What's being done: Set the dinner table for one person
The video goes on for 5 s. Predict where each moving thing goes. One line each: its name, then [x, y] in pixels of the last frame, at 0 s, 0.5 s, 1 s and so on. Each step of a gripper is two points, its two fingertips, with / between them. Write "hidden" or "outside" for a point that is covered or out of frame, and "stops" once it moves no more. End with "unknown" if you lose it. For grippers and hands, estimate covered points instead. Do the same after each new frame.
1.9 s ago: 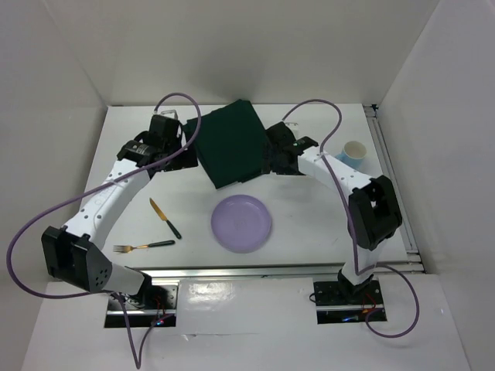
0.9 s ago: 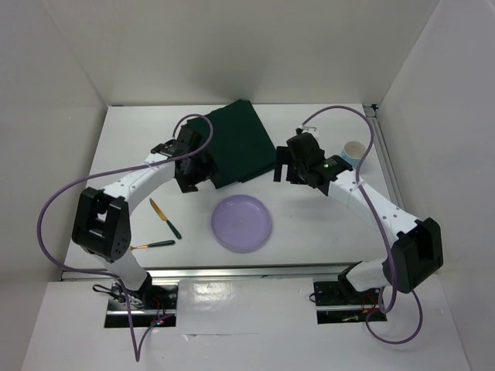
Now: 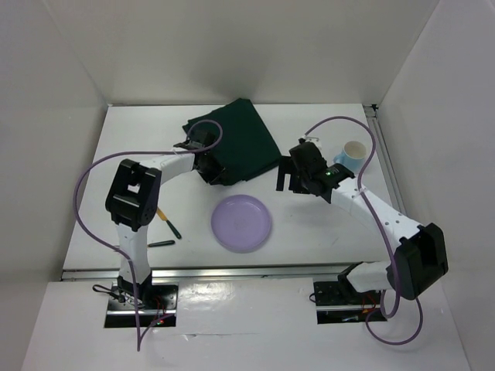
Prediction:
dark green placemat: [234, 141] [240, 139] [231, 142] [226, 138] [226, 133] [239, 137] [246, 135] [251, 107] [242, 171] [241, 187] [240, 187]
purple plate: [241, 223] [241, 223] [241, 223] [241, 223] [241, 223] [241, 223] [241, 223] [241, 224] [239, 236] stops
robot's left gripper: [222, 182]/[226, 179] [222, 127]/[222, 127] [230, 125]/[230, 125] [231, 118]/[231, 118] [197, 105]/[197, 105] [176, 97]/[176, 97] [184, 98]/[184, 98] [188, 90]/[188, 90] [155, 176]/[170, 159] [157, 160]/[171, 149] [171, 183]/[190, 173]
robot's right gripper: [281, 185]/[306, 187] [266, 186]/[287, 194] [245, 174]/[263, 184] [242, 169]/[244, 171] [277, 150]/[277, 150] [304, 113]/[304, 113] [305, 112]/[305, 112] [310, 92]/[310, 92] [289, 174]/[314, 174] [294, 167]/[306, 169] [293, 195]/[315, 203]

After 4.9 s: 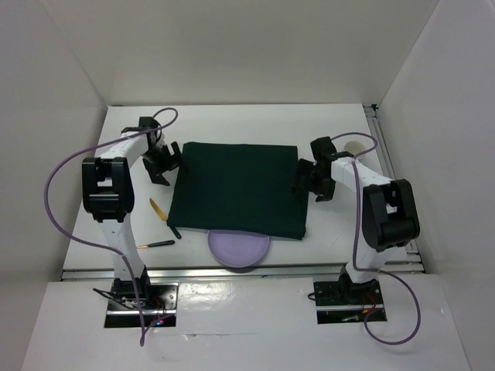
dark green placemat: [241, 188] [238, 182] [242, 168] [243, 153] [243, 152] [243, 152] [243, 152] [243, 152] [243, 152] [245, 153] [248, 155]
robot's left gripper: [169, 184]/[188, 173] [182, 171]/[190, 166] [188, 152]/[188, 152] [178, 136]/[193, 123] [163, 156]/[179, 145] [166, 174]/[181, 163] [166, 171]/[182, 160] [166, 171]/[181, 160] [166, 171]/[181, 160] [166, 172]/[180, 161] [173, 175]/[189, 166]
robot's right gripper: [293, 192]/[315, 200] [291, 184]/[298, 187] [293, 158]/[293, 159] [283, 134]/[296, 139] [296, 147]/[304, 150] [296, 174]/[310, 180] [296, 166]/[312, 172] [298, 166]/[308, 169] [299, 169]/[299, 169] [305, 157]/[305, 157] [301, 181]/[317, 184]

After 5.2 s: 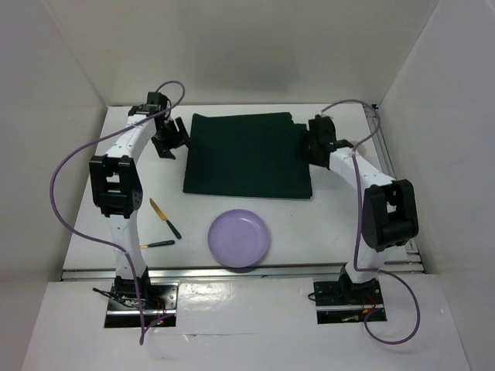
dark green placemat: [248, 156] [248, 156] [248, 156] [248, 155] [244, 150] [241, 149] [241, 149] [240, 149] [241, 152] [251, 162] [253, 165]
robot's left gripper: [174, 158]/[191, 150] [181, 140]/[198, 132] [185, 135]/[201, 126] [195, 135]/[195, 135] [186, 133]/[186, 133] [172, 143]/[184, 131] [165, 174]/[182, 161] [176, 186]/[182, 181] [182, 182]/[182, 182] [181, 196]/[190, 190] [160, 166]/[181, 157]
robot's right gripper: [296, 157]/[311, 161] [288, 128]/[303, 133] [292, 133]/[305, 138] [297, 136]/[297, 136] [289, 121]/[290, 121] [283, 128]/[302, 135] [294, 152]/[314, 163] [284, 172]/[300, 185] [292, 184]/[292, 184] [298, 194]/[309, 202] [300, 173]/[322, 183]

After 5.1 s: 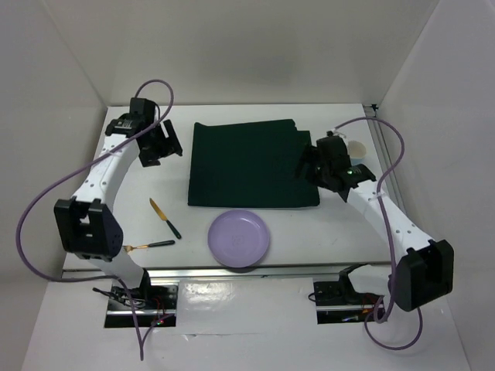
purple plate: [239, 238] [239, 238] [235, 232] [237, 164] [248, 162] stops
light blue mug: [352, 155] [352, 155] [352, 155] [352, 155] [352, 155] [352, 155] [352, 156] [344, 149] [315, 121] [296, 132] [295, 134]
robot's left gripper: [160, 163]/[181, 154] [152, 186]/[175, 176] [140, 194]/[163, 182] [141, 202]/[164, 189] [141, 203]/[164, 190] [141, 203]/[164, 191] [142, 203]/[165, 191] [143, 201]/[166, 190] [144, 199]/[167, 188] [145, 200]/[168, 189] [142, 206]/[165, 195]
robot's right gripper: [293, 173]/[316, 181] [259, 240]/[279, 238] [263, 239]/[263, 239] [265, 166]/[265, 166] [264, 163]/[280, 169] [345, 120]/[365, 133] [358, 155]/[375, 169] [361, 161]/[361, 161] [321, 115]/[322, 115] [306, 133]/[307, 133] [292, 128]/[313, 135]

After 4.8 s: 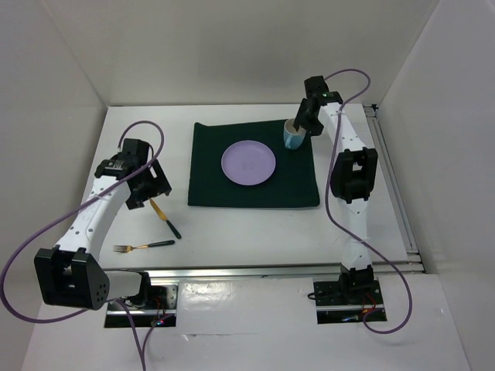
gold knife with dark handle: [165, 219] [165, 219] [165, 219] [165, 219] [170, 215] [193, 192] [269, 183] [297, 183] [296, 179] stops
robot's left gripper: [143, 204]/[166, 193] [143, 225]/[164, 211] [104, 159]/[122, 138] [107, 178]/[125, 157] [104, 179]/[122, 158] [114, 209]/[132, 186] [142, 240]/[156, 219] [150, 243]/[162, 221] stops
robot's right gripper: [297, 130]/[310, 135] [293, 109]/[315, 116] [200, 201]/[215, 193] [164, 230]/[177, 218] [174, 223]/[174, 223] [196, 193]/[198, 192] [279, 177]/[281, 177] [301, 188]/[303, 188] [295, 184]/[297, 185] [295, 183]/[297, 183] [287, 180]/[306, 185]

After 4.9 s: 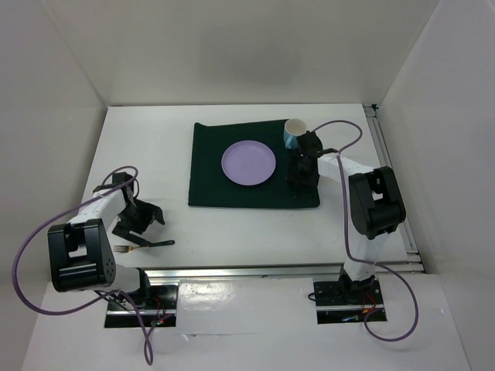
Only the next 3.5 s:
gold fork with dark handle: [144, 246] [144, 246] [144, 246] [137, 228] [185, 175] [207, 162] [207, 169] [207, 169]
robot's left gripper: [150, 244]/[162, 223] [148, 243]/[160, 222] [155, 255]/[163, 236] [156, 242]/[157, 238] [194, 162]/[198, 161] [208, 180]/[211, 179] [199, 174]/[221, 173] [177, 143]/[203, 140]
robot's right gripper: [289, 181]/[305, 185] [289, 172]/[309, 177] [292, 167]/[312, 172] [294, 168]/[315, 173] [301, 162]/[322, 168] [310, 162]/[331, 169] [313, 156]/[338, 165] [324, 154]/[349, 165]

